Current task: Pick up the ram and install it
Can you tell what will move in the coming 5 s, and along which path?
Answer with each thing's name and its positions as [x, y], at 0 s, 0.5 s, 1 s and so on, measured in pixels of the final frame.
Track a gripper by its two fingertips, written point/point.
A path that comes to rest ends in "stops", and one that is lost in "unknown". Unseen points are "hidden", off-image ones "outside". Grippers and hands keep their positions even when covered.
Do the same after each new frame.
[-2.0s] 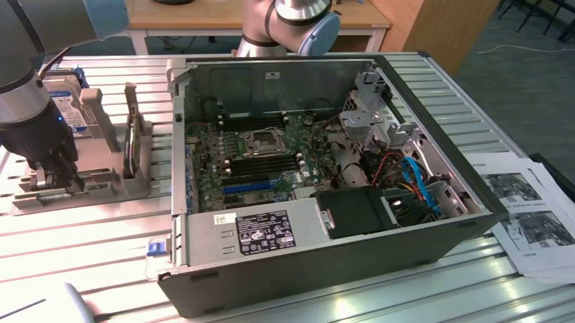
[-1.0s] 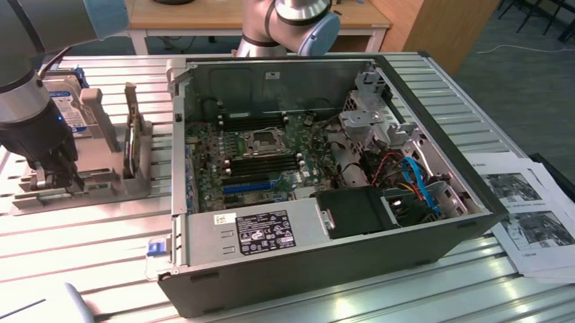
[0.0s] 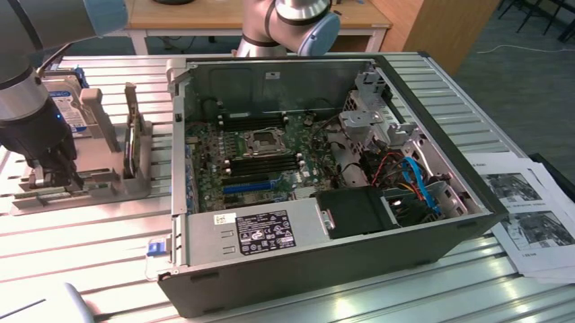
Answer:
green RAM stick: [62, 191] [61, 190] [60, 189] [58, 187] [57, 185] [56, 184] [54, 182] [52, 180] [50, 178] [49, 177] [46, 175]
black robot gripper: [73, 190]/[74, 187] [72, 189]/[73, 185] [71, 188]/[71, 184] [70, 186]/[71, 183] [69, 185]/[70, 181] [67, 183]/[68, 179] [66, 181]/[66, 178] [64, 179]/[65, 176] [63, 177]/[64, 174] [61, 175]/[62, 171] [59, 173]/[60, 169]

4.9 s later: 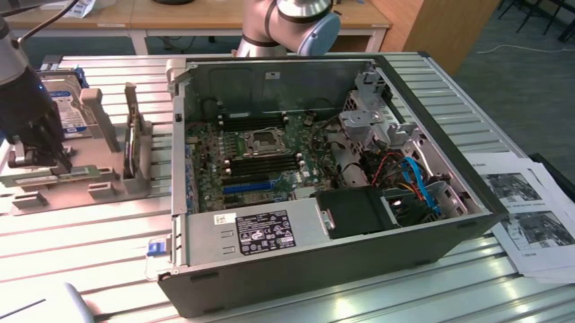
green RAM stick: [47, 175] [45, 173] [43, 170] [40, 167] [37, 161] [34, 158] [32, 156] [29, 152] [26, 148] [23, 145] [21, 141]
black robot gripper: [59, 173]/[60, 170] [58, 171]/[59, 167] [56, 168]/[57, 165] [53, 164]/[54, 160] [49, 159]/[50, 155] [47, 155]/[48, 152] [45, 152]/[46, 149] [42, 148]/[43, 145] [39, 145]/[40, 141] [36, 141]/[37, 137] [33, 137]/[35, 133]

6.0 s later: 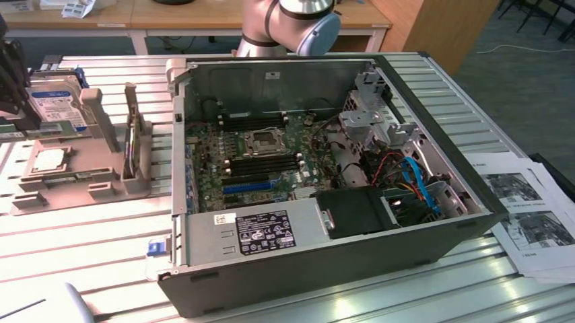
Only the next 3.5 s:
green RAM stick: [16, 134] [14, 129] [11, 125] [9, 121] [7, 117] [5, 113] [4, 109] [2, 105]
black robot gripper: [28, 129]/[30, 126] [25, 125]/[27, 121] [22, 121]/[23, 117] [19, 116]/[20, 113] [16, 112]/[17, 109] [13, 108]/[15, 104] [11, 104]/[12, 100] [8, 99]/[10, 96]

